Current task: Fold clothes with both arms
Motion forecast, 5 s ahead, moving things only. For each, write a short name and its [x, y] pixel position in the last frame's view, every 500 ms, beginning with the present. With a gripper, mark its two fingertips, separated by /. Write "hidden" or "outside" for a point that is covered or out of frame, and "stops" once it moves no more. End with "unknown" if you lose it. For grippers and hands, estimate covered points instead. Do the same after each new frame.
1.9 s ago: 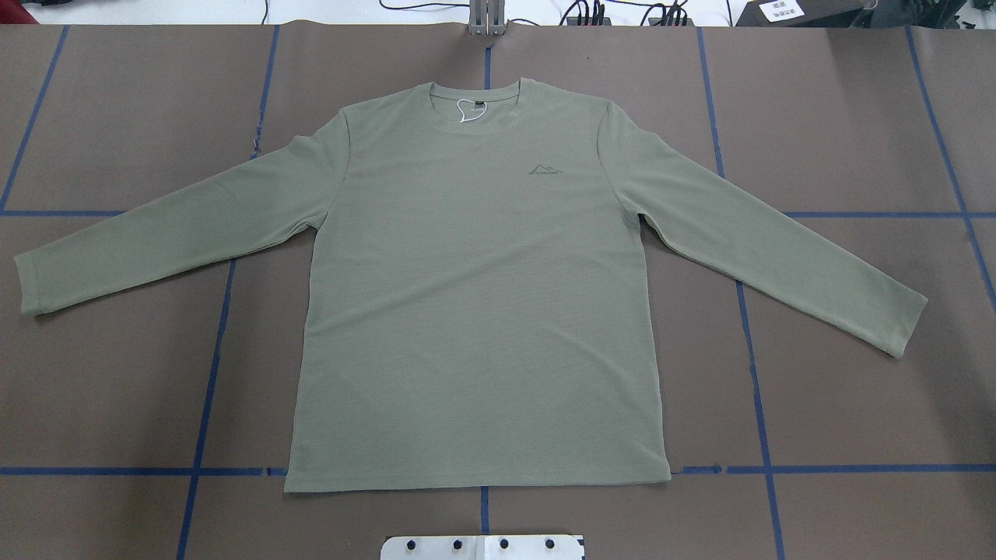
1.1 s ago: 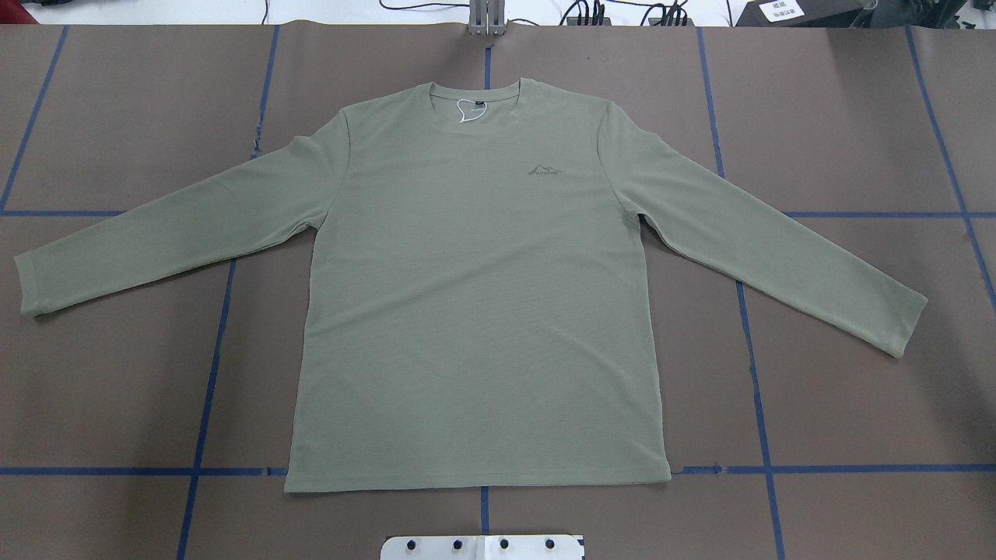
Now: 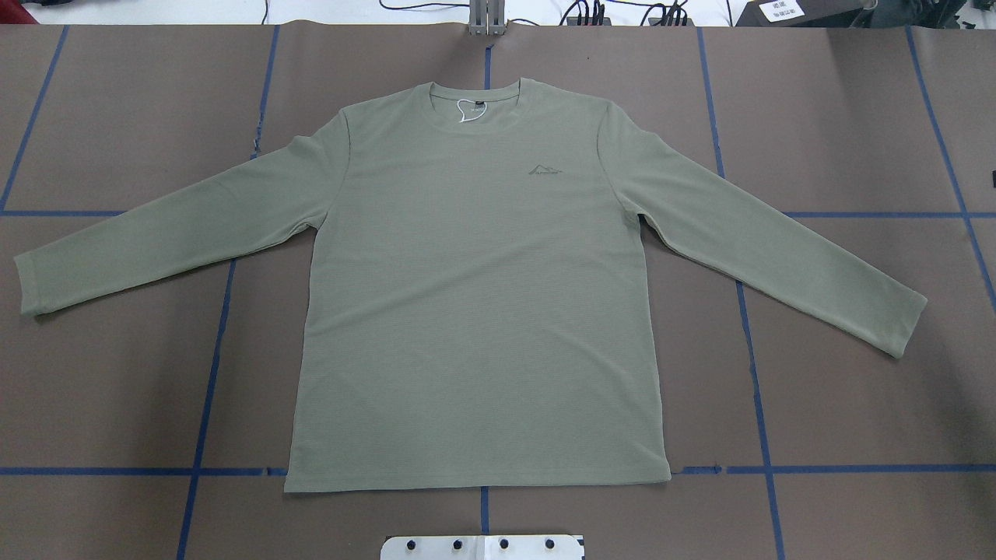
robot's right gripper: outside [916, 234]/[964, 237] [897, 276]/[935, 277] [899, 286]/[933, 287] [900, 291]/[933, 291] [897, 294]/[929, 294] [896, 296]/[923, 296] [903, 294]/[906, 294] [885, 276]/[887, 276] [833, 227]/[835, 227] [738, 144]/[740, 144]

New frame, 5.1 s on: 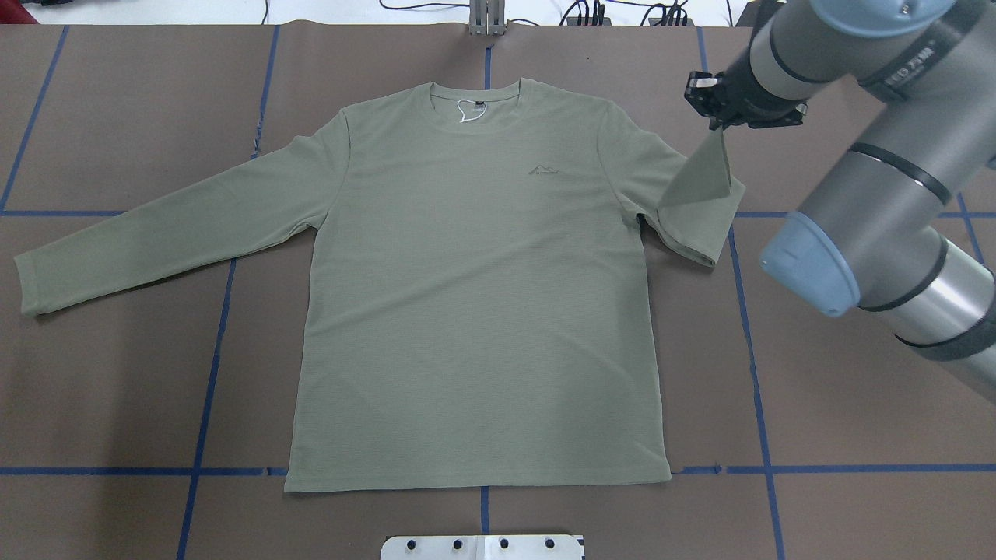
robot's left gripper: outside outside outside outside outside outside outside outside outside outside/[3, 302] outside/[30, 330]
robot's right gripper: [715, 125]/[717, 126] [587, 74]/[589, 75] [458, 75]/[460, 75] [386, 129]/[388, 130] [340, 127]/[355, 132] [302, 93]/[355, 112] [411, 35]/[476, 51] [599, 44]/[664, 47] [792, 94]/[853, 84] [898, 137]/[955, 128] [909, 145]/[967, 136]

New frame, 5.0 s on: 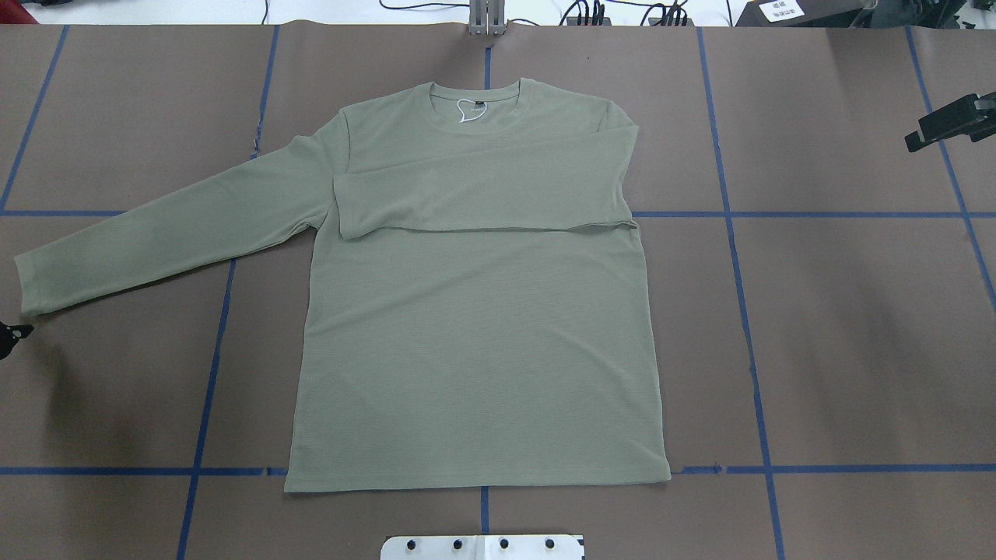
green long-sleeve shirt: [442, 285] [442, 285] [442, 285] [442, 285] [447, 285] [459, 285] [467, 287] [474, 290] stops
robot's left gripper: outside/[30, 330] [5, 295]/[38, 330] [18, 296]/[45, 325] [40, 304]/[41, 305] [66, 258]/[67, 260] [170, 136]/[171, 137] [305, 92]/[306, 93] [459, 107]/[461, 108] [541, 150]/[543, 151] [582, 197]/[583, 198] [601, 228]/[608, 231]
robot's right gripper: [909, 145]/[966, 136] [910, 147]/[968, 137] [910, 146]/[968, 137] [910, 147]/[968, 137] [912, 147]/[970, 138] [931, 153]/[991, 144] [941, 158]/outside [944, 158]/outside [947, 158]/outside stops

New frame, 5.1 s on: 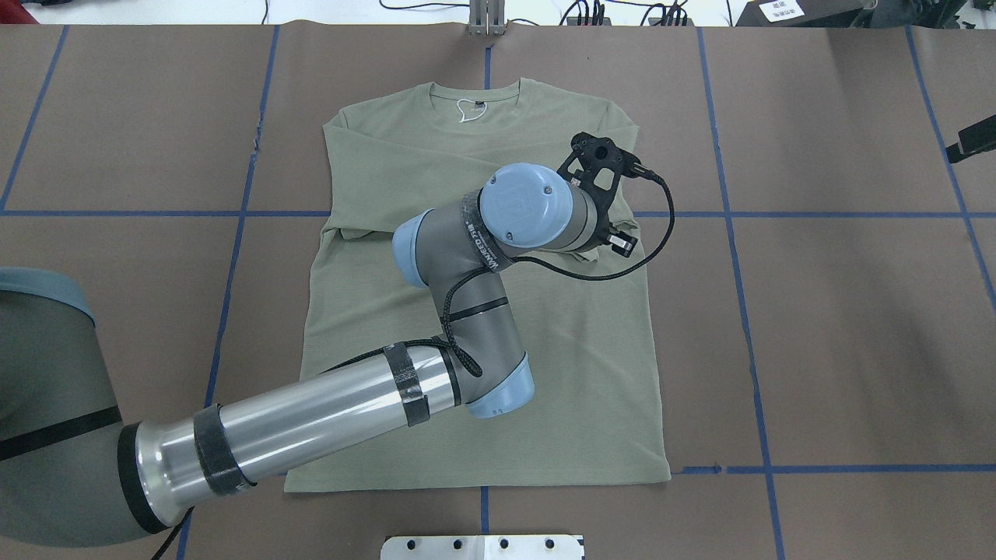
robot's left gripper: [600, 226]/[613, 233] [542, 174]/[594, 198] [432, 137]/[485, 163] [294, 139]/[343, 171] [233, 144]/[278, 179] [229, 147]/[274, 182] stops
robot's right gripper: [950, 156]/outside [907, 126]/[969, 119] [743, 121]/[806, 116] [601, 141]/[663, 135] [522, 183]/[573, 175] [519, 216]/[560, 207] [528, 223]/[559, 216] [530, 225]/[558, 218] [531, 226]/[557, 219] [528, 226]/[552, 220] [528, 226]/[548, 221]

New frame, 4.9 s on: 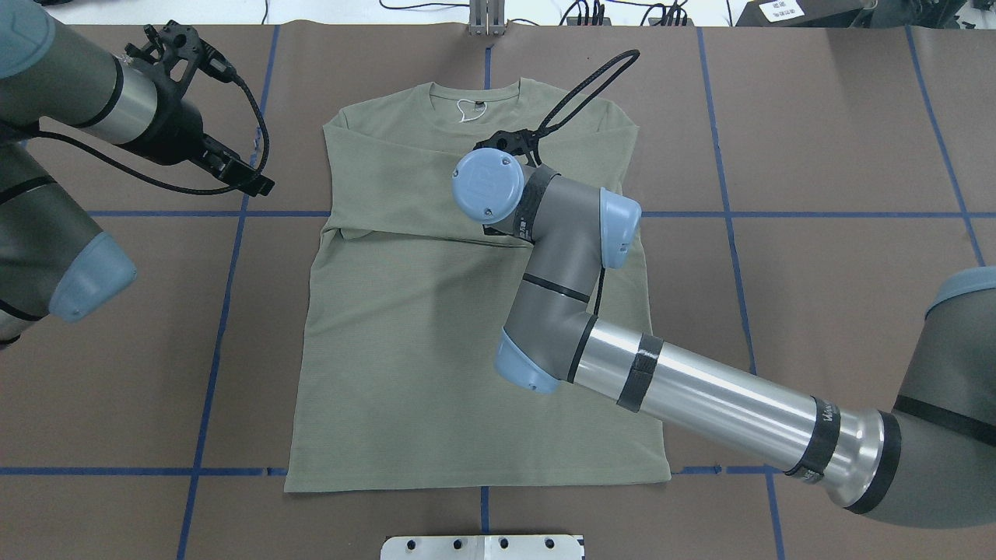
robot's left gripper: [225, 154]/[270, 188] [227, 153]/[271, 187] [229, 154]/[272, 188] [231, 154]/[275, 188] [232, 153]/[276, 187] [233, 153]/[276, 187] [230, 153]/[276, 184] [215, 198]/[268, 219] [260, 310]/[318, 312] [286, 415]/[336, 403] [288, 455]/[323, 441]
robot's right gripper: [527, 226]/[549, 221] [534, 225]/[550, 220] [549, 216]/[550, 216] [582, 201]/[583, 201] [609, 191]/[610, 190] [613, 194]/[620, 191] [590, 190]/[632, 177] [623, 216]/[682, 215] [646, 285]/[707, 303] [657, 360]/[711, 385] [663, 370]/[713, 398]

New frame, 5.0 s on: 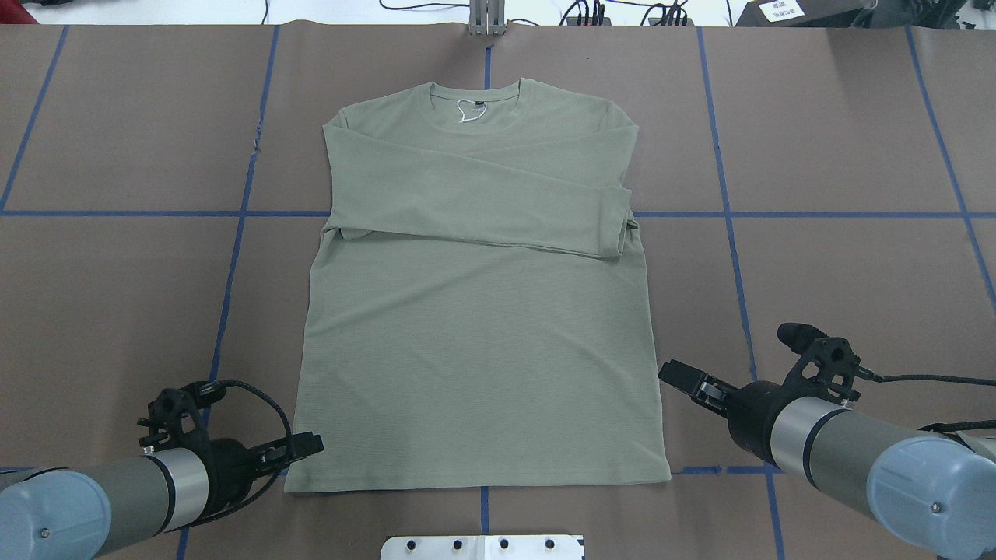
robot's left gripper: [289, 455]/[324, 441] [279, 467]/[313, 455] [282, 480]/[316, 468] [284, 481]/[317, 470] [284, 481]/[316, 471] [287, 483]/[316, 474] [296, 483]/[319, 476] [310, 478]/[313, 477] [320, 474]/[322, 473] [327, 473]/[329, 472] [328, 472]/[330, 472]
robot's right gripper: [663, 370]/[713, 398] [664, 368]/[714, 397] [664, 367]/[714, 396] [662, 367]/[713, 395] [662, 367]/[713, 395] [662, 367]/[712, 395] [661, 367]/[712, 396] [659, 372]/[709, 399] [654, 387]/[697, 419] [631, 413]/[673, 443] [628, 432]/[670, 460]

